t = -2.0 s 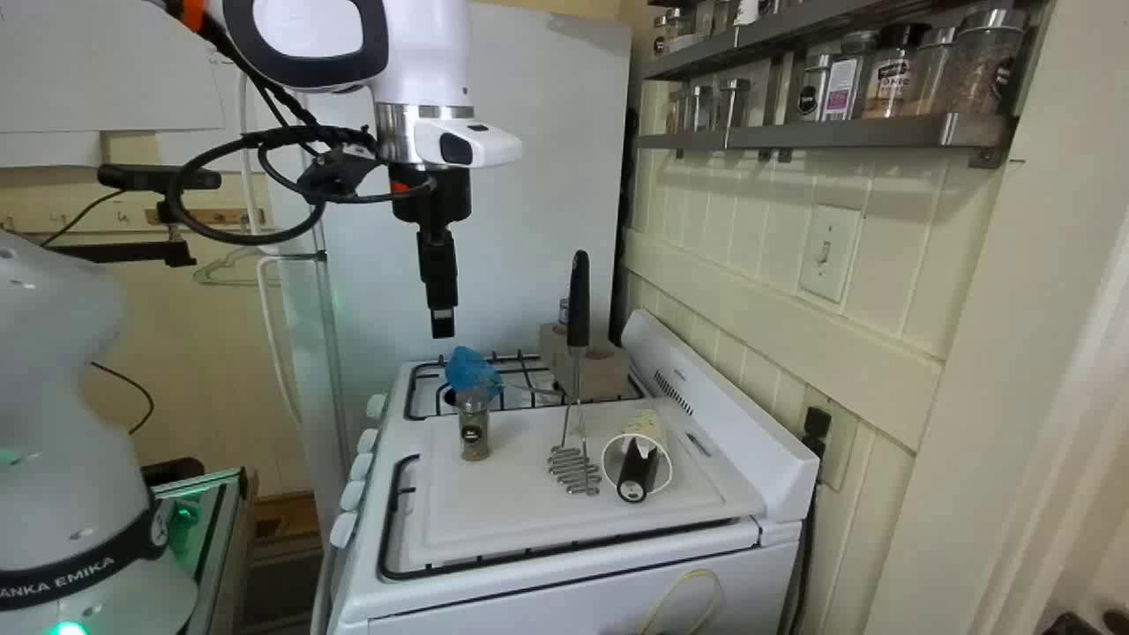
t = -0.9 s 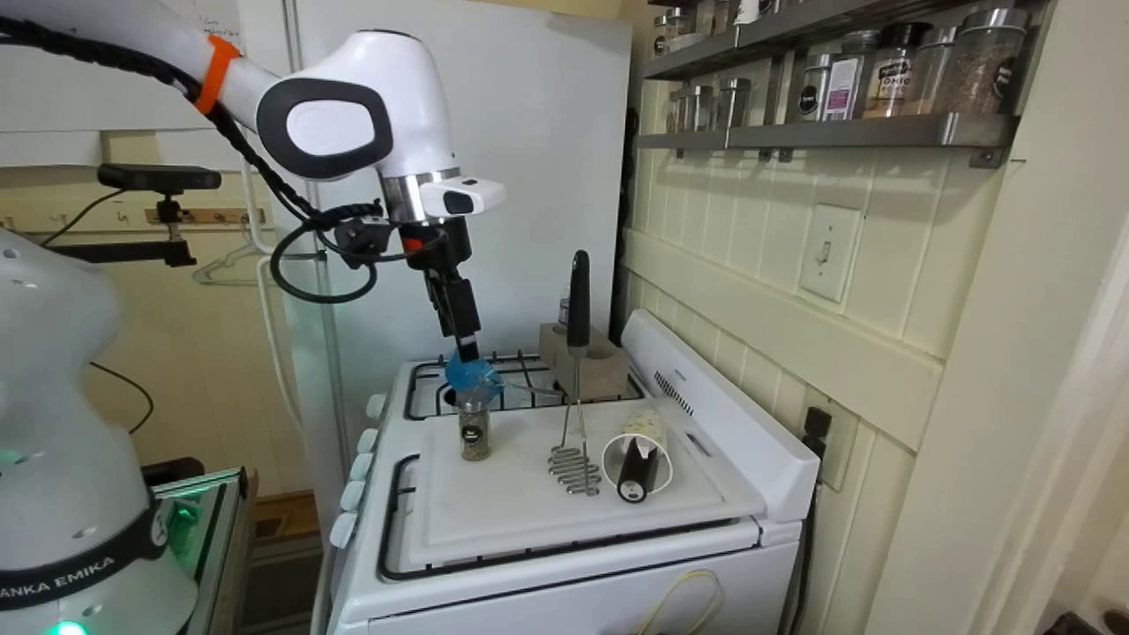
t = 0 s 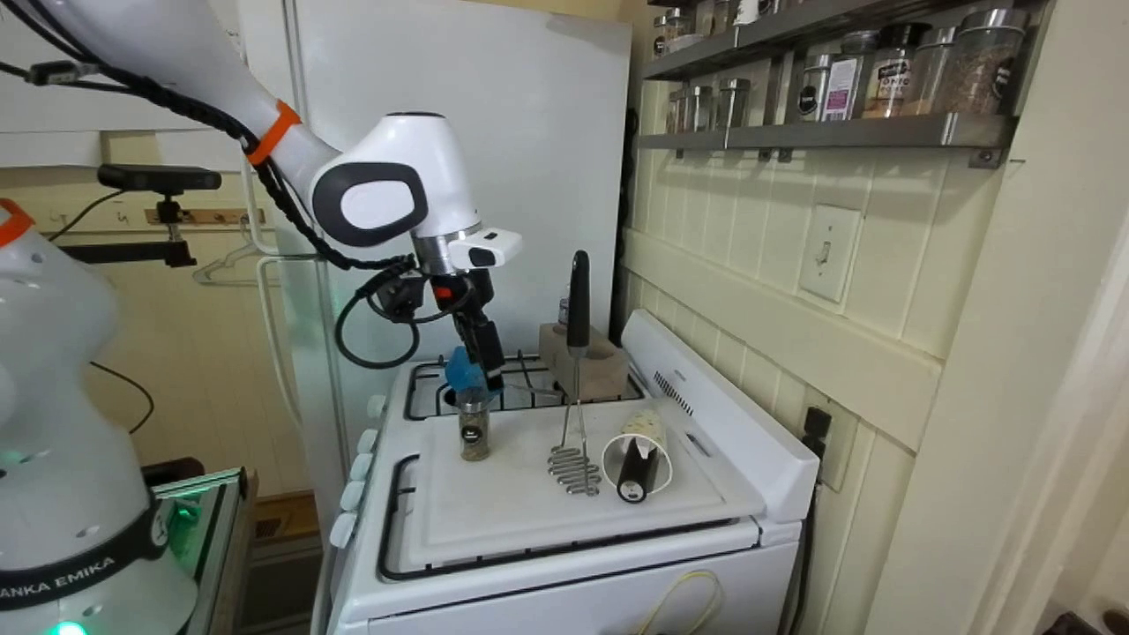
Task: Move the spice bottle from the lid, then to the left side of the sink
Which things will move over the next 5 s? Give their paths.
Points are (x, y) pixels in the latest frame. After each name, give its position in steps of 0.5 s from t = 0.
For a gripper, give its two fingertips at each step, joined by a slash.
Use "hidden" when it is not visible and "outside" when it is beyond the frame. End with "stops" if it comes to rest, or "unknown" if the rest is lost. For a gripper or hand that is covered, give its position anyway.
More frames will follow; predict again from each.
glass spice bottle with black label: (473, 427) (470, 425) (468, 423) (466, 422) (466, 422) (466, 423) (468, 413) (487, 333) (497, 334) (495, 356) (495, 376)
gripper: (497, 387)/(478, 363) (481, 422)/(467, 394) (492, 423)/(477, 396) (482, 427)/(475, 412) (472, 434)/(463, 407) (474, 431)/(466, 407) (472, 428)/(467, 413) (503, 354)/(490, 345) (509, 335)/(493, 327) (502, 361)/(487, 354) (508, 384)/(493, 378)

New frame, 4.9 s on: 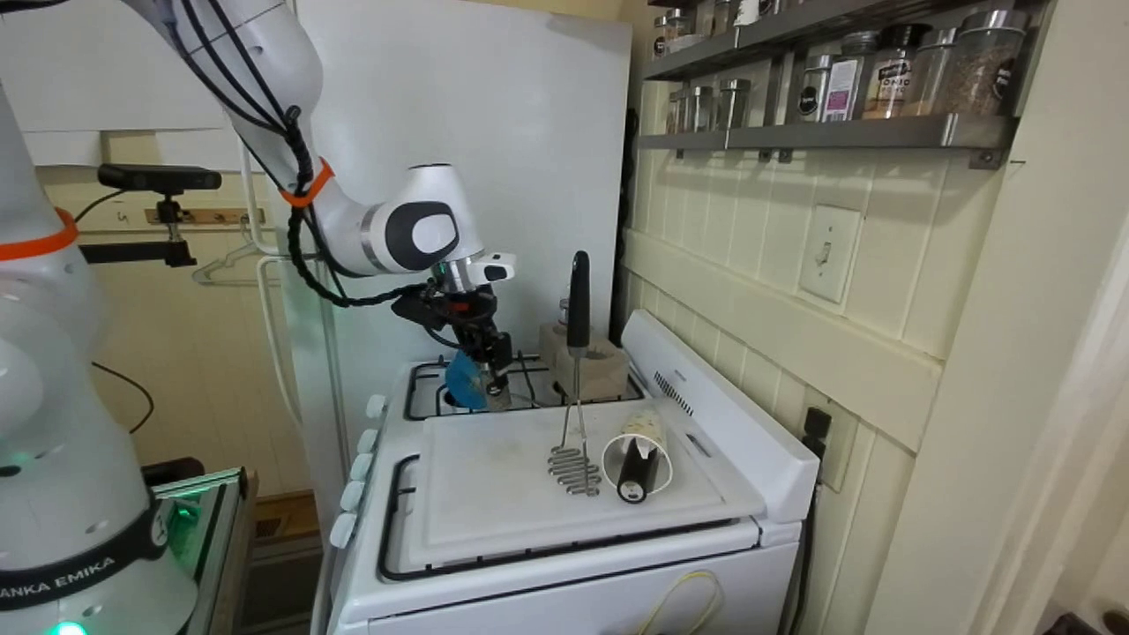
glass spice bottle with black label: (494, 383) (497, 359) (499, 335) (494, 313) (494, 317) (494, 336) (495, 335) (496, 334) (497, 344) (499, 355) (504, 362)
gripper: (503, 385)/(488, 379) (518, 383)/(502, 379) (529, 360)/(512, 356) (504, 314)/(486, 312) (504, 319)/(487, 317) (504, 338)/(485, 339) (507, 331)/(488, 332) (510, 333)/(491, 335) (511, 341)/(492, 342) (510, 358)/(492, 359) (517, 360)/(486, 360)

